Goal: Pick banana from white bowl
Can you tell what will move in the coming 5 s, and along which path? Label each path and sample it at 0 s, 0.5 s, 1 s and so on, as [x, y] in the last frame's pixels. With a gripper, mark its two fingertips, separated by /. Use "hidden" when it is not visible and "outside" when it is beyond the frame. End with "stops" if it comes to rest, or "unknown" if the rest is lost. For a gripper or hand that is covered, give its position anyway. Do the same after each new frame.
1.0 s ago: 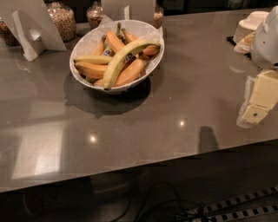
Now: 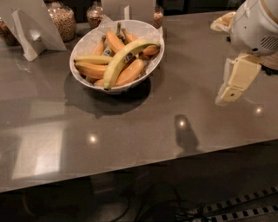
robot gripper: [219, 103]/[212, 27] [196, 87]/[187, 12] [172, 73]/[161, 2] [160, 70]/[146, 1] [149, 67]/[131, 0] [146, 67]/[128, 6] [139, 63]/[125, 21] [132, 60]/[121, 33] [126, 61]/[117, 38] [125, 64]/[116, 41] [124, 65]/[116, 45]

